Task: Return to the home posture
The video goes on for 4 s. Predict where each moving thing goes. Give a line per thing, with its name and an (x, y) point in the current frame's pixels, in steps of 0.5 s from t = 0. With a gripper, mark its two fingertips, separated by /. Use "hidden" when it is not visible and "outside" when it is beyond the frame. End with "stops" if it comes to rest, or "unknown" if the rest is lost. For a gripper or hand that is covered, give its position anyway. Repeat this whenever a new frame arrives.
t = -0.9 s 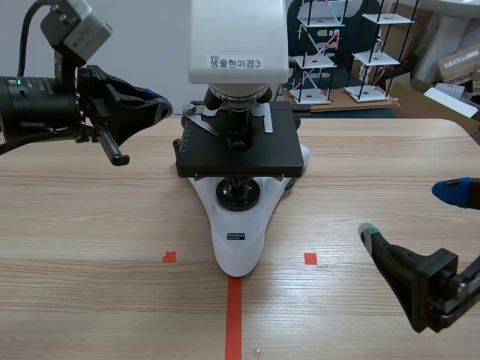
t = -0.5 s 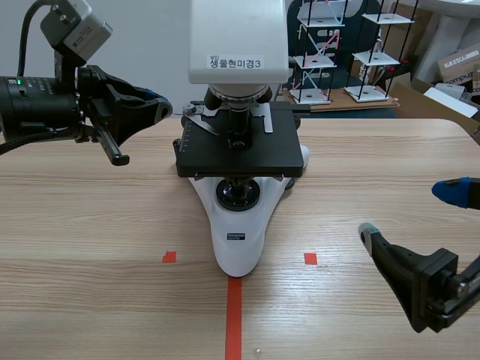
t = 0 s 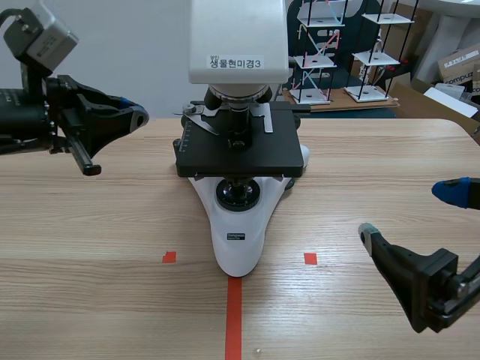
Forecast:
robot's left gripper: (148, 114)/(148, 114) (81, 107)/(86, 111) (52, 138)/(69, 152) (43, 146)/(89, 188) (51, 178)/(117, 233) (52, 186)/(117, 242) stops

